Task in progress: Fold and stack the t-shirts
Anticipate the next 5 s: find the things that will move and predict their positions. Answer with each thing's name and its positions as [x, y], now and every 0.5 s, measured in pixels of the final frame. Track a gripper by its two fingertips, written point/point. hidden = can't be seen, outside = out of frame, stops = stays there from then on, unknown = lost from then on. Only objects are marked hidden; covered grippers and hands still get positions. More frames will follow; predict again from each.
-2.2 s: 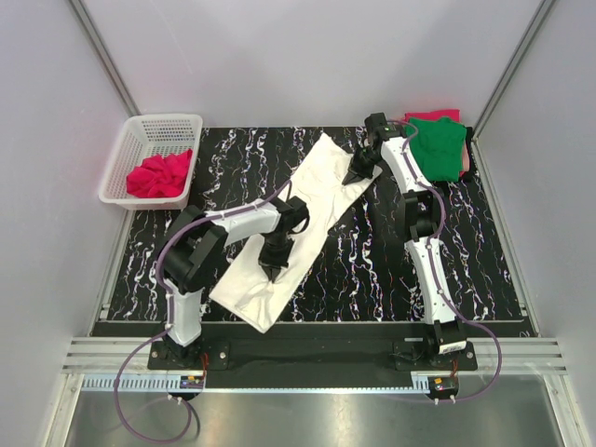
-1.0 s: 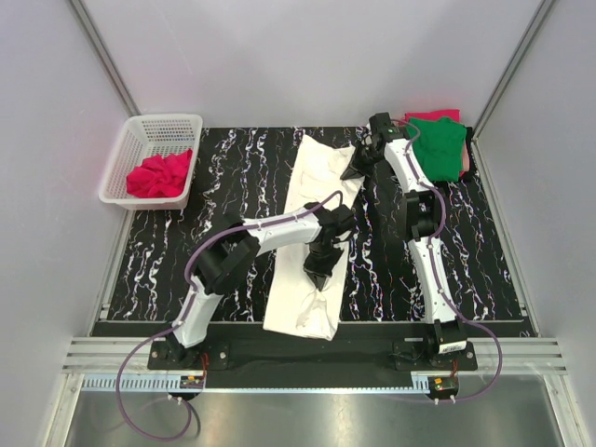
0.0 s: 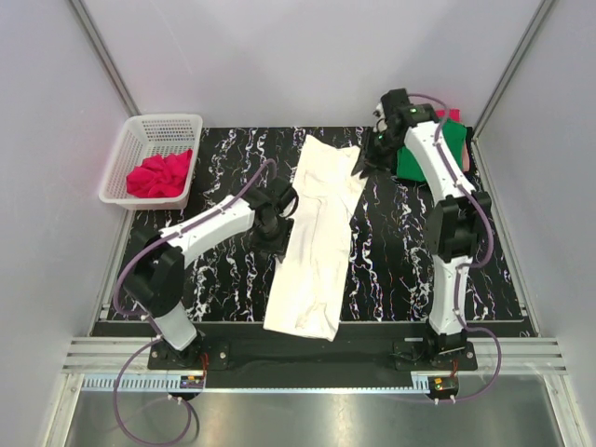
robot's left gripper: [267, 257]/[281, 259] [288, 188]/[301, 188] [316, 177]/[329, 173] [319, 186]/[331, 181] [317, 185]/[327, 180] [317, 186]/[318, 185] [308, 184]/[308, 184] [296, 180]/[296, 180] [298, 178]/[298, 178] [296, 182]/[300, 179] [283, 246]/[294, 244]
robot's right gripper: [352, 174]/[359, 177] [336, 252]/[345, 255] [320, 279]/[330, 282] [315, 302]/[325, 304] [317, 311]/[326, 313] [319, 313]/[319, 313] [323, 313]/[323, 313] [331, 297]/[331, 297] [329, 295]/[331, 295] [339, 294]/[348, 295] [345, 288]/[353, 289]

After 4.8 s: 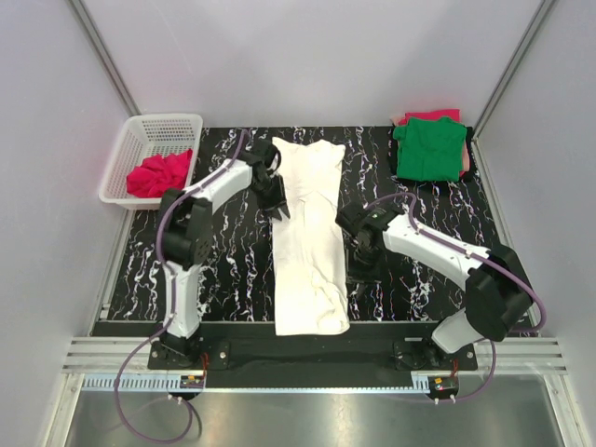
robot's left gripper: [283, 219]/[289, 216] [283, 273]/[297, 271] [307, 301]/[323, 303] [319, 312]/[335, 314] [322, 312]/[336, 314] [324, 312]/[324, 312] [303, 313]/[303, 313] [296, 320]/[300, 320] [292, 316]/[300, 316] [303, 233]/[310, 233] [317, 240]/[324, 239]
robot's right gripper: [347, 296]/[356, 297] [344, 277]/[352, 278] [355, 267]/[362, 269] [361, 272]/[369, 274] [365, 273]/[372, 276] [366, 274]/[374, 276] [365, 274]/[372, 275] [362, 269]/[369, 270] [358, 260]/[365, 261] [351, 291]/[357, 292] [335, 305]/[341, 306]

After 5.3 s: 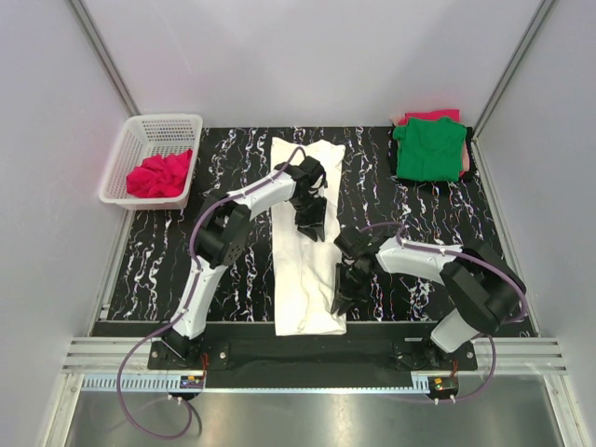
robot's left gripper: [317, 240]/[324, 240] [322, 238]/[328, 237] [322, 235]/[329, 234] [307, 224]/[313, 222] [309, 214]/[316, 213] [268, 175]/[277, 171] [277, 183]/[285, 180] [279, 191]/[282, 190] [294, 214]/[297, 213] [302, 230]/[304, 229] [313, 246]/[313, 246]
robot's right gripper: [332, 312]/[338, 314] [333, 324]/[340, 325] [340, 328]/[346, 329] [332, 302]/[338, 303] [332, 298]/[337, 299] [338, 187]/[343, 188] [349, 171]/[349, 171] [336, 160]/[336, 160] [337, 168]/[337, 168] [336, 172]/[336, 172] [335, 172]/[335, 172]

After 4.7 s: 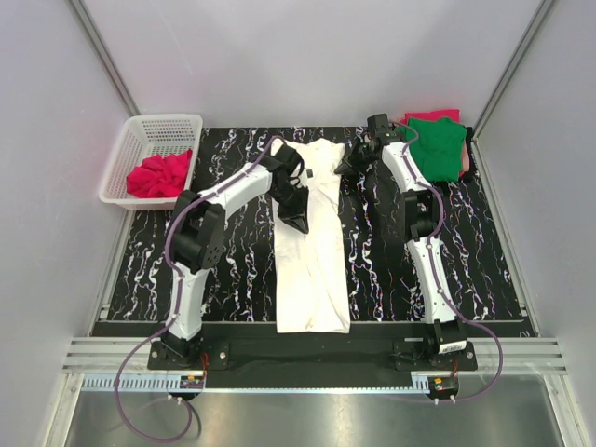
robot's left gripper: [306, 232]/[308, 231] [313, 252]/[313, 252] [313, 255]/[313, 255] [314, 256]/[314, 256] [292, 226]/[303, 225] [297, 191]/[297, 191] [276, 169]/[276, 169] [281, 178]/[281, 178] [284, 174]/[284, 174] [284, 171]/[289, 168] [264, 187]/[272, 182]
robot's right gripper: [335, 172]/[335, 172] [335, 173]/[335, 173] [334, 169]/[334, 169] [340, 162]/[341, 164] [347, 146]/[351, 151] [326, 202]/[326, 202] [334, 168]/[334, 168] [331, 179]/[331, 179] [330, 176]/[330, 176] [330, 168]/[335, 171] [347, 161]/[353, 164]

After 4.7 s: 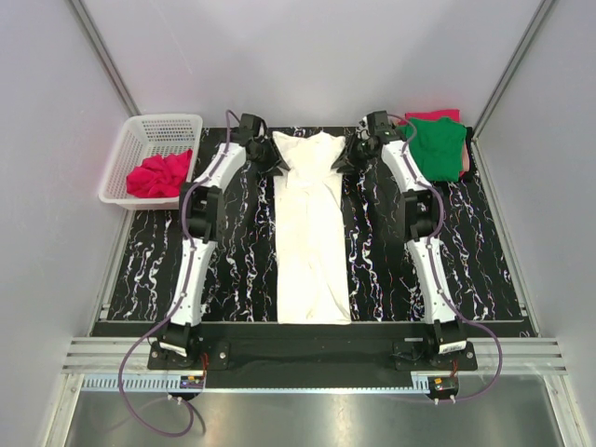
robot's left gripper: [282, 173]/[288, 168] [257, 198]/[265, 193] [252, 280]/[263, 274] [253, 311]/[267, 303] [265, 313]/[280, 306] [268, 314]/[283, 307] [267, 319]/[282, 312] [274, 319]/[288, 311] [277, 322]/[288, 314] [281, 320]/[291, 312] [284, 319]/[288, 316]
robot's right gripper: [333, 167]/[338, 170] [352, 167]/[359, 170] [351, 291]/[359, 295] [353, 311]/[365, 320] [351, 312]/[362, 321] [346, 310]/[358, 319] [336, 305]/[347, 314] [338, 310]/[348, 319] [337, 310]/[347, 318] [334, 308]/[343, 316] [338, 312]/[341, 314]

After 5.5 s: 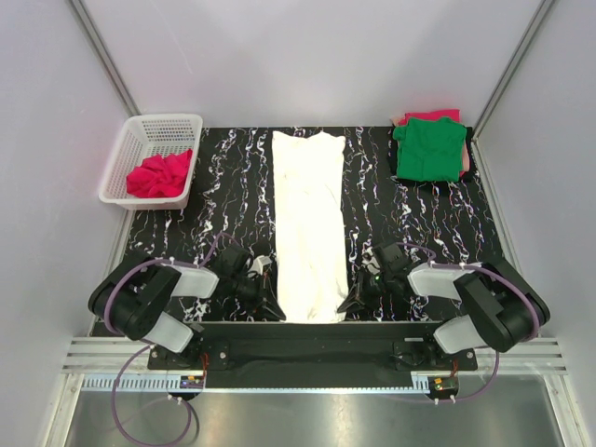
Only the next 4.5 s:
robot's left gripper: [285, 318]/[285, 318] [282, 311]/[282, 311] [279, 312]/[292, 304] [281, 312]/[294, 303] [277, 301]/[290, 292] [278, 305]/[289, 297] [287, 312]/[293, 308] [292, 313]/[292, 313] [291, 310]/[291, 310] [291, 296]/[291, 296]

